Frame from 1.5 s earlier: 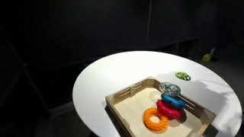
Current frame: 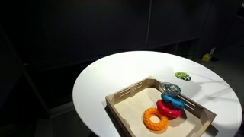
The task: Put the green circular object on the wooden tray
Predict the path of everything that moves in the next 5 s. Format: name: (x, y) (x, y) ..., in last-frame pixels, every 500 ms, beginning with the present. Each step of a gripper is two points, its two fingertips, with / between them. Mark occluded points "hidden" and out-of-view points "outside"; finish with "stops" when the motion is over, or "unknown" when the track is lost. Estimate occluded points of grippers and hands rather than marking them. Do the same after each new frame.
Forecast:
gripper: outside/(241, 18) (231, 20)/(212, 19) (218, 29)/(200, 28) (217, 30)/(199, 29) (204, 43)/(188, 43) (194, 57)/(179, 57) (191, 66)/(176, 66) (191, 67)/(176, 67) (190, 71)/(176, 72) (187, 74)/(174, 74) (187, 74)/(175, 75)

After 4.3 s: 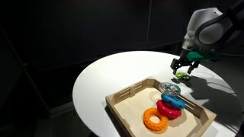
light green ring: (181, 75) (181, 75) (181, 75) (176, 75) (173, 75) (171, 75) (170, 78) (168, 82) (159, 85) (149, 89) (146, 91)
clear ring with beads: (169, 89) (169, 89) (169, 89) (169, 89) (169, 89) (169, 89) (169, 89) (169, 92) (157, 98) (147, 102) (145, 102)
gripper: (188, 73)/(174, 74) (188, 74)/(174, 75) (186, 74)/(176, 76) (181, 76)/(171, 77) (178, 73)/(168, 74) (175, 76)/(164, 75) (175, 80)/(164, 79) (173, 83)/(162, 83) (173, 83)/(159, 86) (174, 82)/(160, 85) (181, 78)/(167, 80)

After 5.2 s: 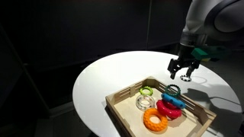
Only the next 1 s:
gripper: (187, 76)/(172, 79) (210, 69)/(194, 73) (223, 61)/(208, 65)

